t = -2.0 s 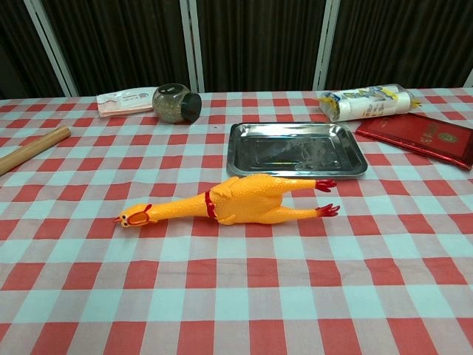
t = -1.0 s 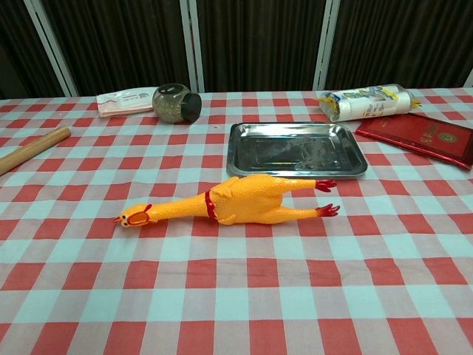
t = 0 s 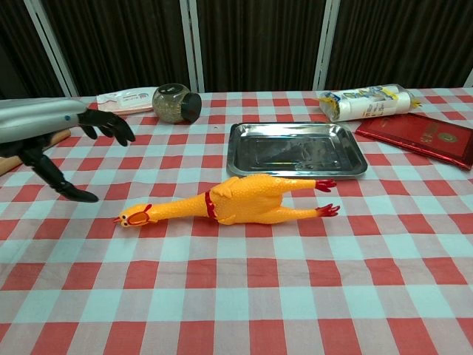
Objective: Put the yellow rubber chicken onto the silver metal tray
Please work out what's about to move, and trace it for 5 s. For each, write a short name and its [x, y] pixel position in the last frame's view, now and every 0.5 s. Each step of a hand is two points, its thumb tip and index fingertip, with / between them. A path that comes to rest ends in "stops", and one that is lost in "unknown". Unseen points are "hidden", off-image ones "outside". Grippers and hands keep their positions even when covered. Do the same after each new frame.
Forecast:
yellow rubber chicken: [234, 203] [234, 203] [234, 203] [234, 203] [236, 197] [240, 158] [265, 110] [322, 97] [354, 89] [360, 84] [358, 78]
left robot hand: [97, 199]/[133, 140] [167, 231]/[191, 187] [187, 216]/[199, 192] [188, 217]/[200, 194] [192, 207]/[203, 185] [194, 160]/[204, 132] [213, 105]/[224, 64] [265, 88]/[282, 44] [300, 77]/[319, 32] [309, 77]/[327, 29] [309, 75]/[328, 25]
right robot hand: outside outside outside outside outside outside outside [387, 85]/[348, 18] [370, 99]/[340, 31] [358, 107]/[338, 41] [357, 107]/[349, 49]

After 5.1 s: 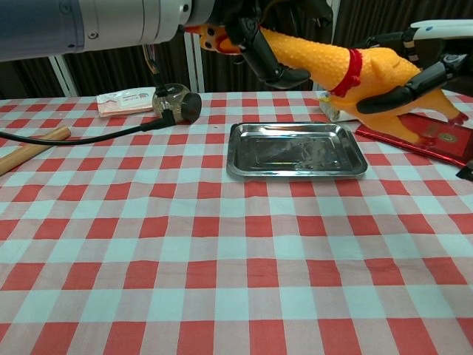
yellow rubber chicken: [357, 77] [362, 70] [371, 76] [376, 85] [379, 87] [381, 85] [380, 95] [382, 95] [384, 96] [385, 94] [367, 99]
left robot hand: [309, 74]/[328, 24] [310, 63]/[324, 16] [308, 61]/[315, 20] [309, 64]/[314, 24] [313, 68]/[317, 27] [314, 69]/[319, 28] [314, 72]/[322, 31] [319, 72]/[325, 32] [316, 75]/[324, 35] [316, 73]/[321, 33] [301, 80]/[305, 43]
right robot hand: [358, 107]/[352, 50] [364, 99]/[375, 49] [376, 106]/[383, 54] [387, 113]/[385, 60] [390, 110]/[386, 60] [390, 104]/[390, 57] [395, 117]/[371, 64] [396, 120]/[378, 67] [393, 114]/[389, 67] [395, 112]/[392, 64] [406, 112]/[376, 57]

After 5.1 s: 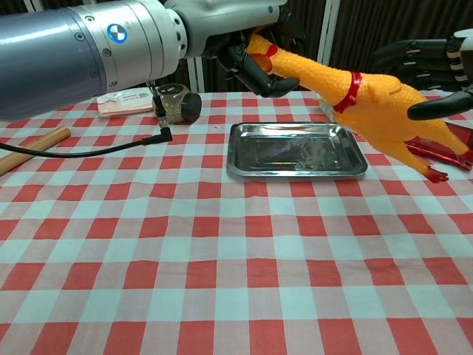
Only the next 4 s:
yellow rubber chicken: [364, 101] [328, 97] [299, 107] [295, 119] [297, 123] [296, 130] [294, 139] stops
left robot hand: [299, 81]/[302, 44] [268, 89]/[264, 61] [251, 108]/[243, 93] [251, 123]/[243, 111] [255, 126]/[246, 114] [248, 111]/[240, 88] [216, 97]/[212, 61] [117, 81]/[123, 44] outside
right robot hand: [409, 112]/[372, 56] [435, 103]/[406, 48] [450, 103]/[422, 51] [455, 105]/[426, 53] [458, 105]/[430, 55] [460, 101]/[432, 49] [462, 96]/[434, 43] outside outside

